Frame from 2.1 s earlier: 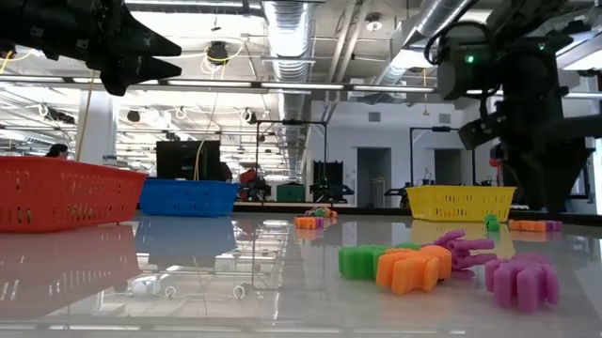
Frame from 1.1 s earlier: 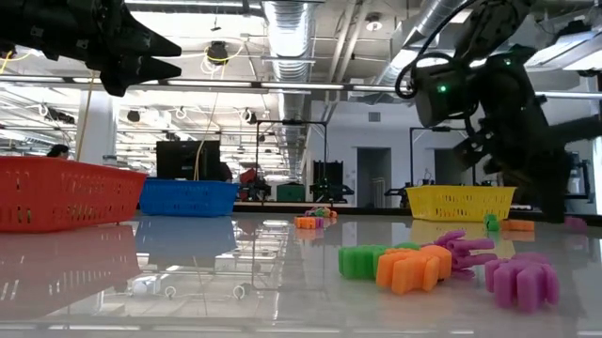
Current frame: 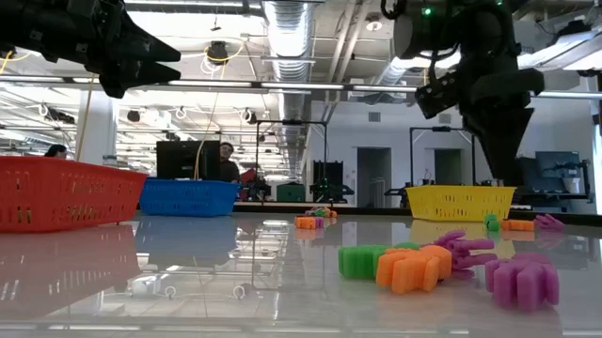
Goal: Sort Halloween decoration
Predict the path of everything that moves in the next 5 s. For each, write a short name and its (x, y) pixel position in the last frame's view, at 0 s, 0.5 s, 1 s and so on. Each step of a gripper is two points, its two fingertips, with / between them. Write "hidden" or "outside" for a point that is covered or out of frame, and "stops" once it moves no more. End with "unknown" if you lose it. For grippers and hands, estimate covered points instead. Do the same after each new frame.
purple spider toy: (549, 223) (549, 223) (549, 223) (552, 224) (556, 227) (558, 227) (561, 228) (502, 193) (428, 150) (366, 115) (312, 84)
robot's left gripper: (180, 74)/(181, 58) (180, 74)/(178, 55) (185, 60)/(174, 42) (167, 37)/(151, 15) (166, 40)/(150, 16) (166, 42)/(150, 19) (166, 43)/(150, 19) (166, 43)/(150, 19) (166, 43)/(151, 19) (166, 43)/(151, 19) (168, 51)/(154, 29)
robot's right gripper: (505, 178)/(501, 178) (523, 172)/(510, 174) (530, 161)/(511, 167) (521, 166)/(500, 168) (546, 207)/(536, 204) (568, 232)/(557, 226) (562, 233)/(556, 232) (542, 201)/(542, 201) (456, 160)/(455, 160) (366, 113)/(365, 113) (315, 80)/(315, 81)

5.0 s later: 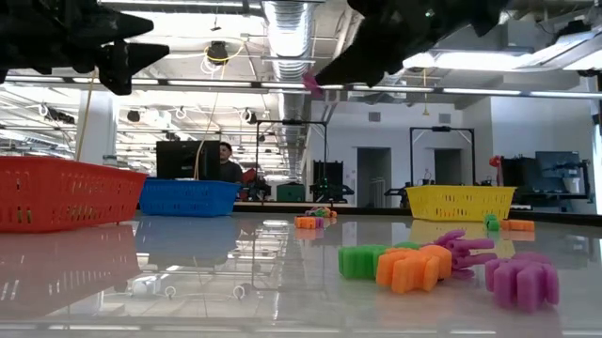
purple spider toy: (312, 84) (232, 111) hidden hidden hidden hidden hidden hidden hidden hidden hidden
robot's left gripper: (168, 51)/(154, 29) (170, 67)/(161, 50) (172, 68)/(165, 56) (179, 51)/(176, 40) (185, 47)/(175, 30) (187, 53)/(181, 32) (187, 45)/(179, 21) (186, 42)/(178, 19) (186, 40)/(180, 17) (186, 62)/(177, 36) (178, 65)/(165, 35)
robot's right gripper: (315, 80)/(315, 81) (237, 110)/(238, 110) (200, 151)/(205, 153) (219, 140)/(225, 142) (265, 142)/(263, 145) (275, 144)/(271, 149) (337, 129)/(321, 140) (379, 100)/(367, 116) (328, 81)/(301, 104) (353, 149)/(315, 161) (426, 146)/(396, 172)

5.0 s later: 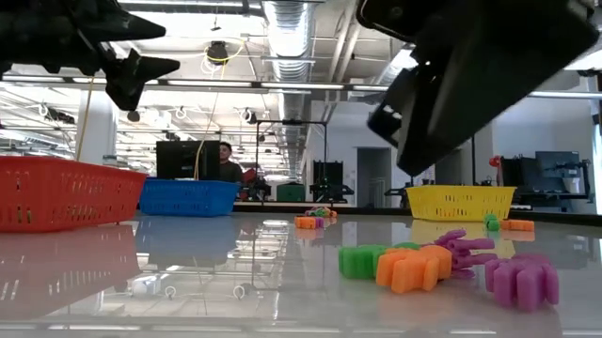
purple spider toy: (459, 253) (459, 253) (459, 253) (459, 253) (459, 253) (457, 254) (453, 254) (372, 224) (257, 143) (199, 112) hidden
orange Halloween toy: (414, 269) (414, 269) (414, 269) (414, 269) (414, 269) (409, 261) (396, 241) (355, 262) (345, 269) stops
robot's left gripper: (178, 65)/(165, 35) (174, 57)/(158, 25) (174, 58)/(158, 27) (174, 58)/(158, 27) (174, 64)/(160, 34) (175, 64)/(160, 34) (174, 64)/(160, 34) (174, 65)/(160, 35) (174, 70)/(160, 41) (173, 72)/(160, 43) (174, 91)/(165, 68)
robot's right gripper: (426, 146)/(396, 172) (436, 163)/(440, 198) (437, 152)/(443, 177) (442, 121)/(446, 147) (453, 195)/(456, 199) (453, 219)/(460, 222) (438, 268)/(446, 266) (390, 245)/(392, 244) (267, 146)/(270, 148) (185, 101)/(188, 102) (200, 152)/(208, 158)

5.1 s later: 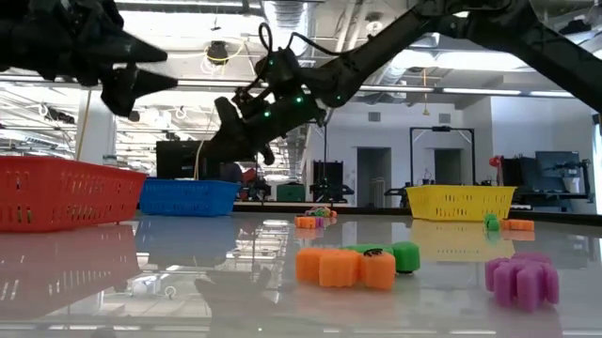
orange Halloween toy: (518, 225) (518, 225) (518, 225) (518, 225) (518, 225) (517, 225) (465, 184) hidden hidden hidden hidden
robot's left gripper: (176, 83)/(167, 60) (174, 41)/(163, 16) (175, 57)/(168, 39) (175, 28)/(171, 9) (177, 38)/(174, 19) (179, 47)/(175, 29) (179, 47)/(175, 28) (179, 45)/(175, 25) stops
robot's right gripper: (202, 151)/(212, 158) (293, 103)/(289, 122) (535, 110)/(523, 124) (568, 186)/(565, 183) (512, 210)/(515, 203) (513, 234)/(514, 230) (475, 177)/(475, 177) (447, 165)/(448, 165) (446, 166)/(451, 165) (353, 127)/(358, 130) (306, 159)/(313, 162)

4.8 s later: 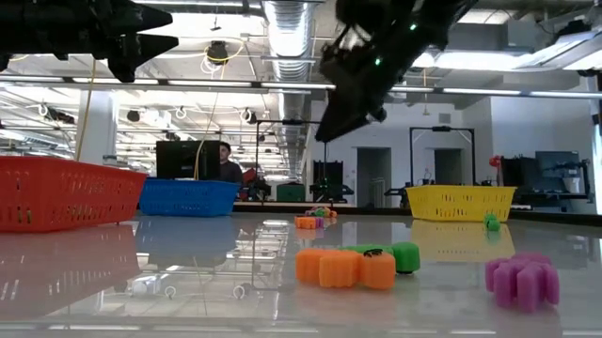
purple spider toy: (315, 212) (315, 212) (315, 212) (313, 213) (309, 213) (308, 212) (305, 213) (253, 183) (192, 144) hidden hidden
robot's right gripper: (315, 139)/(321, 141) (310, 189)/(320, 190) (308, 207)/(318, 207) (312, 211)/(320, 210) (304, 207)/(313, 207) (301, 208)/(313, 209) (305, 206)/(305, 206) (259, 175)/(259, 175) (204, 138)/(204, 138) (214, 128)/(217, 130) (221, 121)/(223, 125)

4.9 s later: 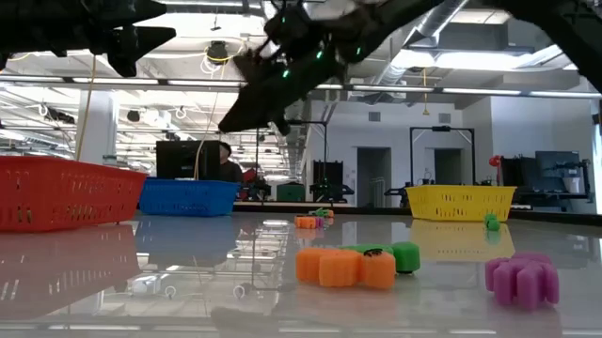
robot's left gripper: (176, 35)/(169, 14) (177, 52)/(169, 31) (175, 55)/(163, 29) (157, 49)/(136, 15) (159, 74)/(139, 49) (156, 83)/(137, 59) (157, 87)/(139, 64) (153, 98)/(136, 76) (141, 105)/(120, 80) (143, 98)/(121, 72) (142, 99)/(121, 73)
robot's right gripper: (217, 126)/(220, 129) (281, 71)/(275, 80) outside outside outside outside outside outside outside outside outside

